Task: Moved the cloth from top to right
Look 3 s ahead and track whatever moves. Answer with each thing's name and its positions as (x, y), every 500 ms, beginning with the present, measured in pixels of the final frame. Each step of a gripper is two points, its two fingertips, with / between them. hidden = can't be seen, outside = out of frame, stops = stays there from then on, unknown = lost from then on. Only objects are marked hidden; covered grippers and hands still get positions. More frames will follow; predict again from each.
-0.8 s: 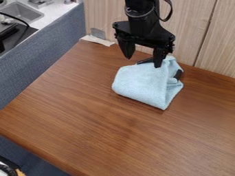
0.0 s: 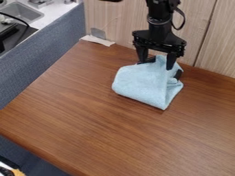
light blue cloth: (149, 82) (149, 83) (147, 86) (155, 95) (176, 116) (176, 124) (176, 125)
black robot gripper: (143, 62)/(169, 70) (142, 76)/(167, 82) (139, 81)/(164, 88) (148, 89)/(173, 98) (168, 108)/(195, 123) (170, 113)/(197, 128) (172, 94)/(201, 108)

